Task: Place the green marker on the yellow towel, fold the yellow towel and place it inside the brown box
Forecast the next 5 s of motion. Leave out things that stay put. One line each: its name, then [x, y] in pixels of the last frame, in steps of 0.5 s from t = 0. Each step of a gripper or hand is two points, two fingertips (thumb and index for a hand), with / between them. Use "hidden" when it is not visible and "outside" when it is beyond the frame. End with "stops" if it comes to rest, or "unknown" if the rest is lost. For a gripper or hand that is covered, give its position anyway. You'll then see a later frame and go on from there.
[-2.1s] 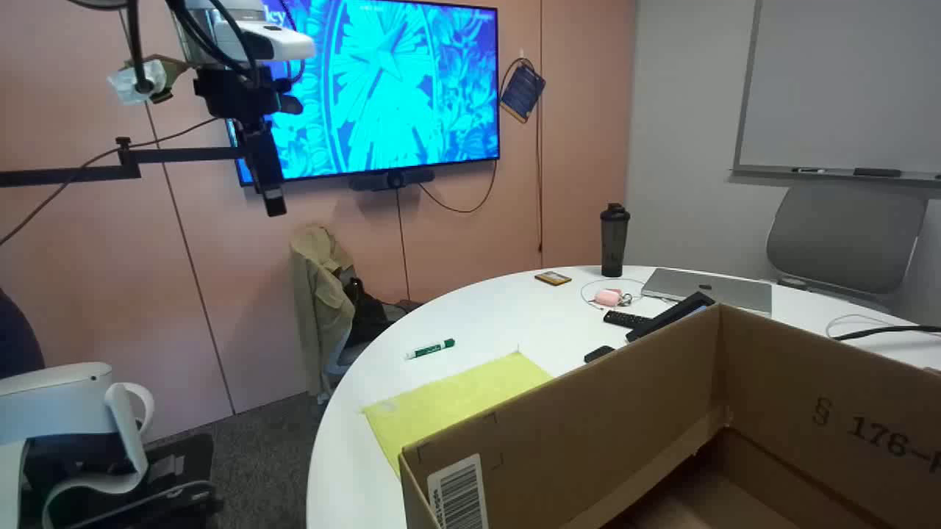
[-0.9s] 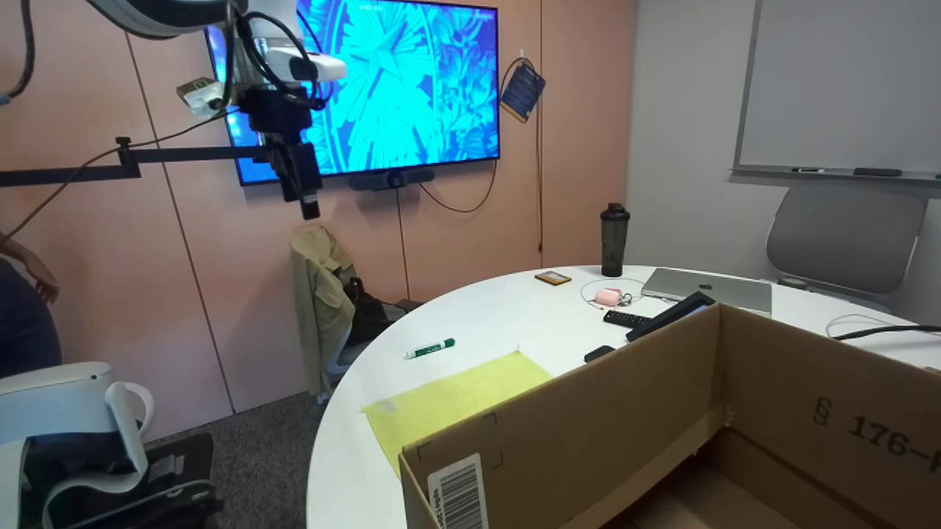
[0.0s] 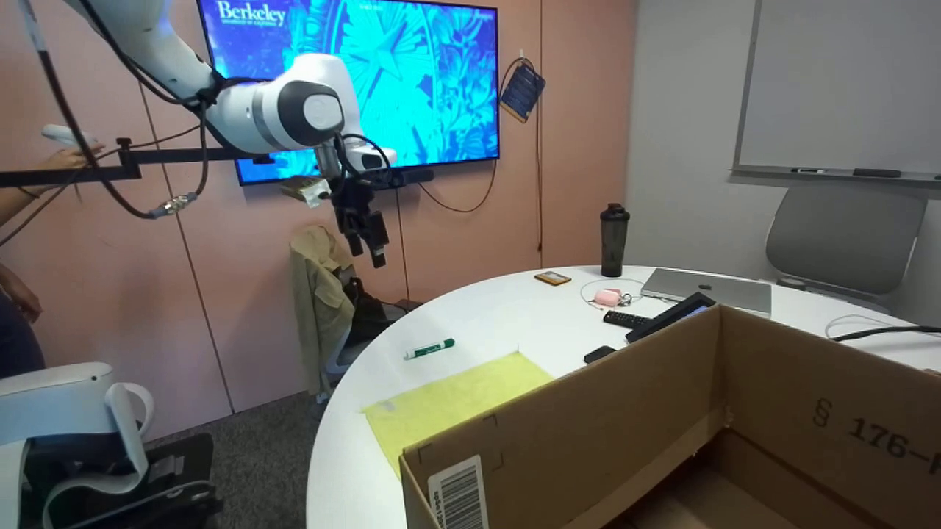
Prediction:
green marker: [431, 348] [431, 348] [431, 348] [431, 348] [431, 348] [431, 348] [429, 345] [429, 347] [441, 341] [460, 344] [474, 370]
human hand on the left: [22, 313]/[32, 323] [6, 317]/[13, 327] [7, 314]/[16, 323] [5, 312]/[13, 321] [3, 310]/[11, 318] [3, 309]/[9, 317] [3, 309]/[10, 316] [4, 310]/[12, 319] stops
human hand on the right: [84, 144]/[104, 148] [91, 178]/[110, 186] [129, 200]/[151, 198] [137, 210]/[158, 209] [145, 219]/[165, 219] [142, 226]/[163, 228] [132, 222]/[154, 225] [116, 208]/[138, 210] [84, 191]/[107, 194] [41, 203]/[65, 206] [22, 232]/[45, 236]
gripper: [382, 265]/[361, 255] [399, 304]/[378, 293] [411, 323]/[391, 310] [414, 335]/[396, 320] [428, 341]/[411, 327] [442, 353]/[424, 340] [435, 348]/[427, 342] [433, 348]/[430, 345] [446, 343]/[443, 340] [466, 347]/[462, 344] [479, 373]/[476, 369]

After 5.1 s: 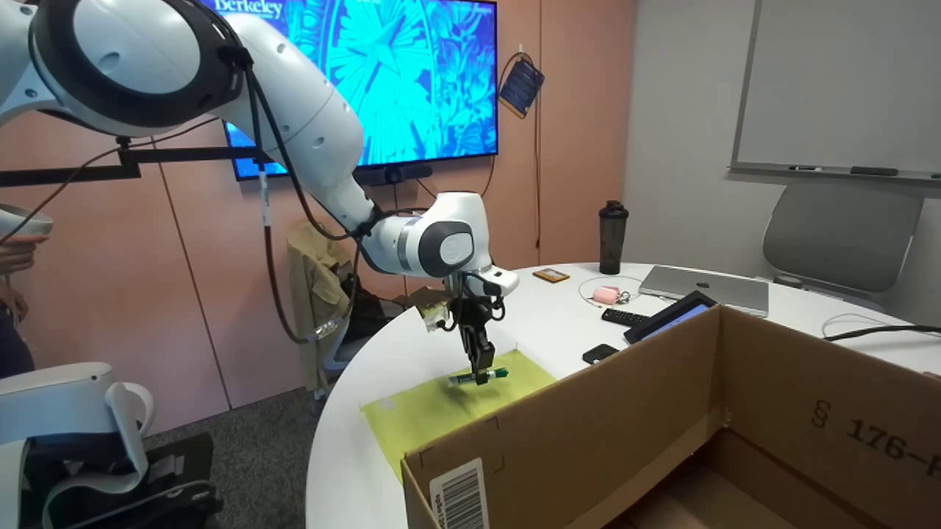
green marker: [478, 378] [483, 405] [481, 414] hidden hidden hidden hidden hidden [483, 429] stops
human hand on the left: [10, 313]/[18, 322] [13, 315]/[22, 324] [35, 315]/[46, 325] [48, 323]/[59, 332] [10, 344]/[24, 353] outside outside outside outside outside outside
gripper: [482, 382]/[479, 378] [489, 417]/[486, 411] [487, 434]/[481, 422] [485, 435]/[476, 408] [467, 453]/[465, 417] outside/[479, 476] outside/[469, 497] outside/[446, 504] outside/[447, 516] outside/[446, 525] [446, 517]/[446, 515]

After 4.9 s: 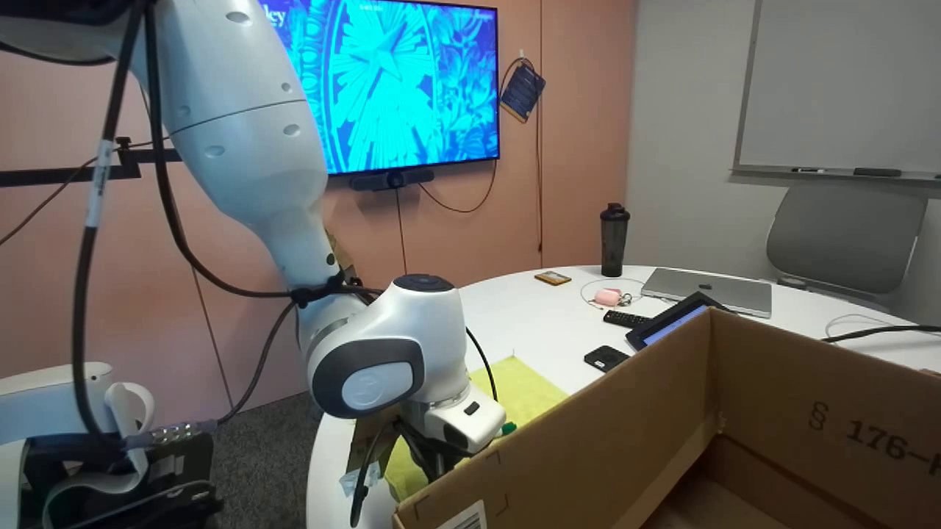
yellow towel: [466, 422] [462, 420] [458, 419] [451, 414] [442, 409] stops
human hand on the right: outside outside outside [6, 239]/[26, 239] [34, 246]/[59, 247] [30, 220]/[55, 221] [23, 184]/[46, 188] [76, 207]/[102, 206] [97, 235]/[123, 235] stops
gripper: [445, 525]/[445, 524] [451, 477]/[450, 476] [434, 428]/[434, 427] [399, 407]/[398, 407] [377, 408]/[377, 408] [388, 408]/[386, 404] [402, 375]/[389, 359] [449, 344]/[426, 328] [491, 372]/[466, 356] [506, 392]/[481, 376] [519, 387]/[494, 372]

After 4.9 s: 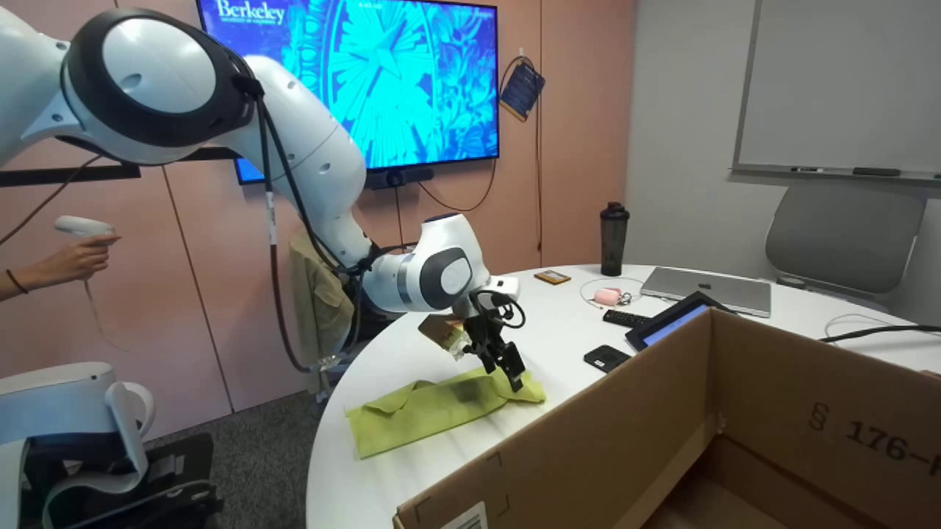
yellow towel: [443, 407] [443, 407] [443, 407] [444, 407] [442, 406] [435, 404] [426, 401] stops
human hand on the right: [94, 238]/[119, 238] [89, 244]/[114, 244] [83, 247]/[110, 246] [83, 228]/[109, 229] [91, 218]/[116, 220] [81, 205]/[106, 206] [74, 202]/[99, 201] [57, 196]/[81, 196] [22, 184]/[43, 188] outside outside
gripper: [517, 388]/[492, 372] [523, 389]/[498, 373] [520, 402]/[501, 390] [514, 396]/[510, 394] [510, 382]/[507, 381] [480, 361]/[479, 359] [464, 362]/[463, 360] [459, 360]/[452, 348] [442, 314]/[424, 295] [434, 333]/[406, 317] [424, 379]/[382, 366]

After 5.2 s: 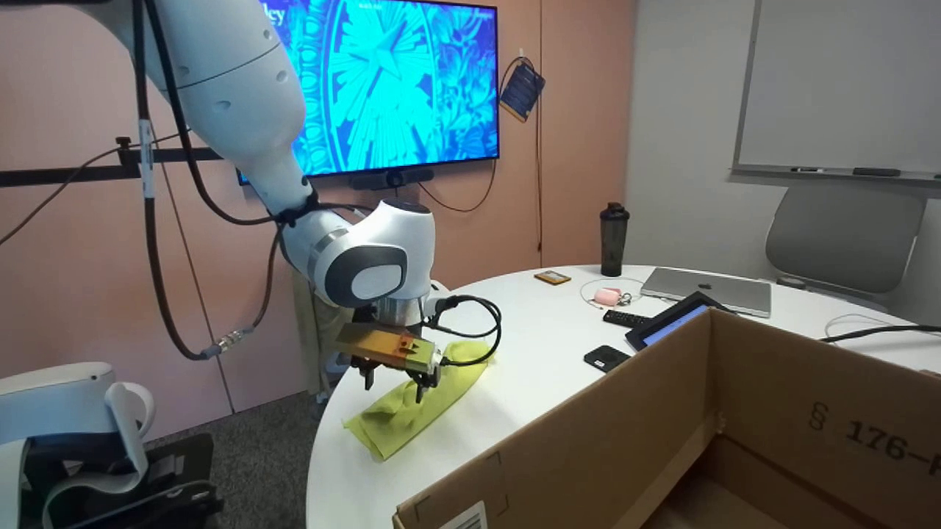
yellow towel: [421, 400] [421, 400] [421, 400] [421, 400] [421, 400] [421, 400] [424, 399] [427, 395] [431, 389] [436, 380] [449, 377]
human hand on the right: outside outside outside outside outside outside outside outside outside [35, 219]/[62, 219] [67, 235]/[93, 235]
gripper: [418, 398]/[371, 387] [395, 424]/[343, 424] [401, 418]/[351, 431] [391, 427]/[341, 445] [390, 439]/[339, 459] [394, 447]/[345, 466] [393, 451]/[371, 459] [388, 455]/[385, 456] [398, 433]/[396, 434] [402, 391]/[400, 391] [430, 379]/[429, 379]

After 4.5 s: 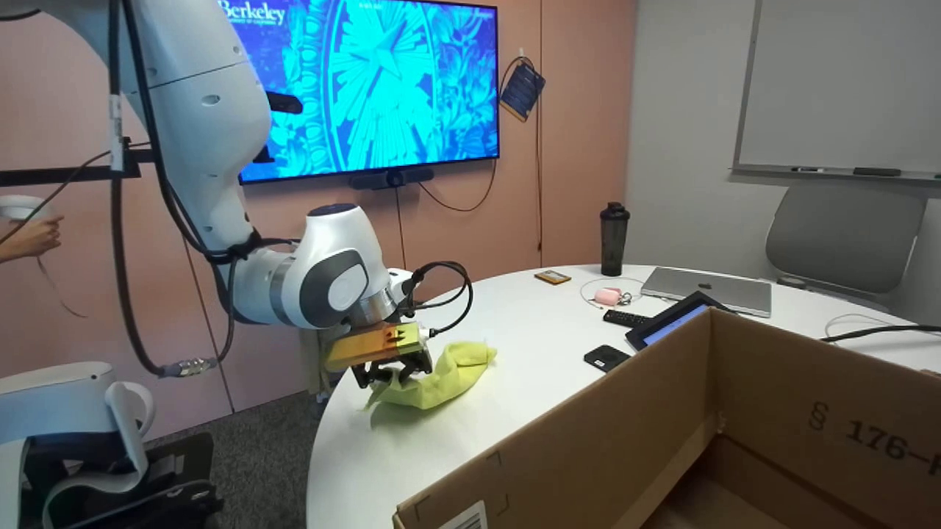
yellow towel: [437, 379] [450, 377] [463, 374] [465, 371] [462, 363] stops
human hand on the left: outside outside outside outside outside [62, 322]/[74, 330] [88, 314]/[100, 323] stops
human hand on the right: [35, 219]/[62, 219] [69, 236]/[95, 236] [103, 253]/[128, 254] [104, 223]/[129, 222] [123, 195]/[148, 192] [166, 198]/[190, 197] [185, 209]/[207, 212] outside outside outside outside
gripper: [402, 389]/[401, 389] [434, 380]/[433, 380] [482, 396]/[480, 396] [499, 393]/[485, 390] [500, 356]/[473, 352] [492, 321]/[468, 317] [467, 309]/[446, 305] [455, 313]/[436, 309] [470, 318]/[450, 312] [476, 333]/[456, 325] [483, 339]/[463, 330]

